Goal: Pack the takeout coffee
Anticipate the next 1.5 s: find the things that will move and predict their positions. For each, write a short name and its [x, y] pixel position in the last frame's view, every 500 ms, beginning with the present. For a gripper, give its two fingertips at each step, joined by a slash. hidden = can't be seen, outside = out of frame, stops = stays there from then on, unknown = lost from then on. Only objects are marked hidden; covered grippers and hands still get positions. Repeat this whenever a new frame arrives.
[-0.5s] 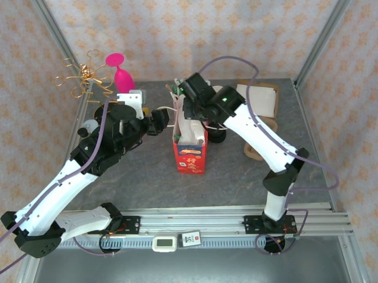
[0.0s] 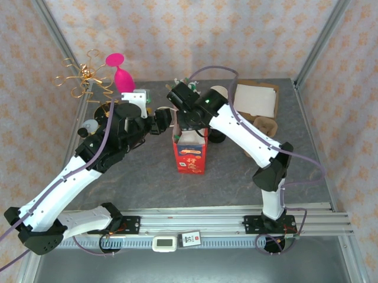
robot's left gripper: [150, 109]/[167, 109] [115, 127]/[137, 119] [98, 152]/[119, 142] [105, 134]/[127, 129]
robot's right gripper: [187, 124]/[191, 124] [250, 87]/[272, 99] [276, 140]/[294, 152] [256, 130]/[276, 135]

